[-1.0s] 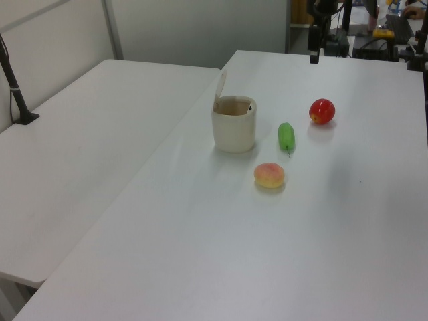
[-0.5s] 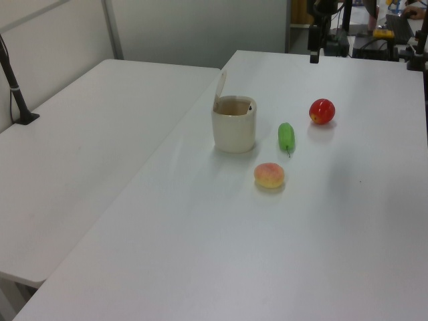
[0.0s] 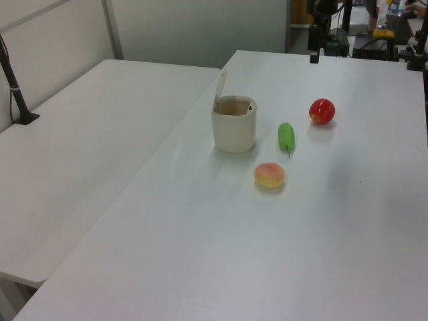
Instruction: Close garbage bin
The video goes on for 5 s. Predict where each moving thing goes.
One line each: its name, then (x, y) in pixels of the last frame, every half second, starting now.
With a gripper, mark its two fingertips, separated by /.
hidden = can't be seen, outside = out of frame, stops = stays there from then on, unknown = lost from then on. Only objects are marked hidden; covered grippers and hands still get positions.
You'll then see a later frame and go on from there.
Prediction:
gripper: (322, 48)/(314, 63) (320, 55)/(315, 63) (318, 61)/(317, 61) (317, 62)/(317, 62) (310, 57)/(310, 57) (284, 43)/(284, 43) (264, 34)/(264, 35) (246, 33)/(246, 33) (225, 42)/(225, 42) (219, 62)/(219, 62) (225, 75)/(225, 76)

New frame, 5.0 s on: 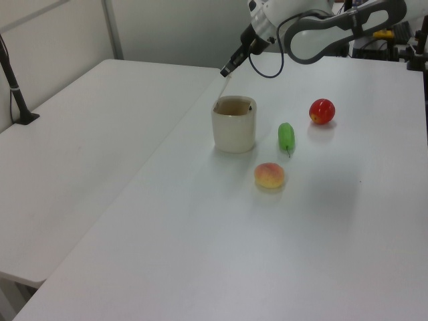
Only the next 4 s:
white garbage bin lid: (223, 92) (229, 100) (232, 104) stops
gripper: (224, 74)/(224, 74) (240, 89)/(240, 89) (246, 97)/(246, 98) (247, 105)/(247, 105) (246, 104)/(246, 104) (262, 85)/(262, 86) (300, 73)/(300, 73) (313, 64)/(310, 68) (318, 52)/(309, 67)

